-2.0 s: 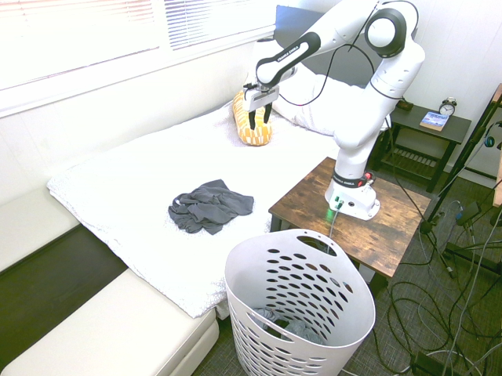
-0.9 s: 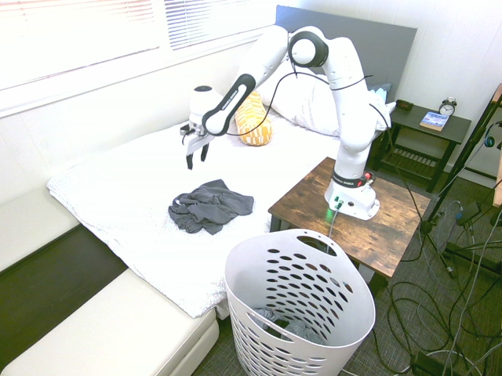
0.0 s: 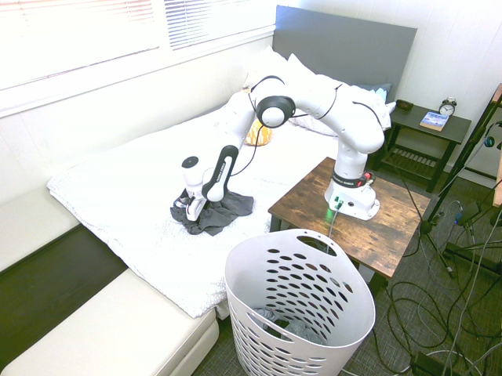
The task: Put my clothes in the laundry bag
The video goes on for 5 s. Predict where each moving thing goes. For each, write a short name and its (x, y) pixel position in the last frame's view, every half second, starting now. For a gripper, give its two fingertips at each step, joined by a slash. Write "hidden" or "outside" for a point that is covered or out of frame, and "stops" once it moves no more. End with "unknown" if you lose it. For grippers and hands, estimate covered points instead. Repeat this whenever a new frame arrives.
dark gray shirt: (210, 209) (210, 208) (210, 208) (208, 205) (195, 191) (206, 189) (250, 213) (295, 236) (310, 271) (298, 300) (293, 299)
robot gripper: (193, 228)/(206, 217) (191, 224)/(203, 214) (193, 216)/(197, 213) (192, 201)/(195, 199) (184, 168)/(187, 166) (200, 160)/(202, 157) (250, 184)/(251, 181) (300, 207)/(299, 204) (324, 224)/(322, 216) (308, 217)/(308, 202) (271, 197)/(279, 178)

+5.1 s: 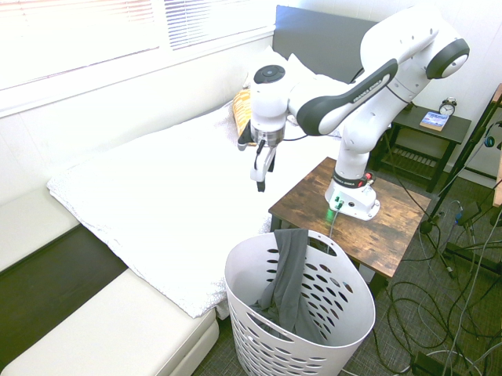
dark gray shirt: (292, 299) (292, 299) (292, 299) (292, 299) (292, 299) (292, 299) (291, 300) (291, 300) (287, 299) (280, 293) (280, 295)
robot gripper: (261, 192)/(271, 172) (258, 187)/(272, 172) (269, 215)/(282, 199) (276, 229)/(288, 211) (284, 240)/(290, 221) (286, 245)/(289, 226) (286, 245)/(288, 231) (286, 245)/(287, 236) (280, 240)/(282, 235) (275, 226)/(276, 222) (282, 223)/(282, 217)

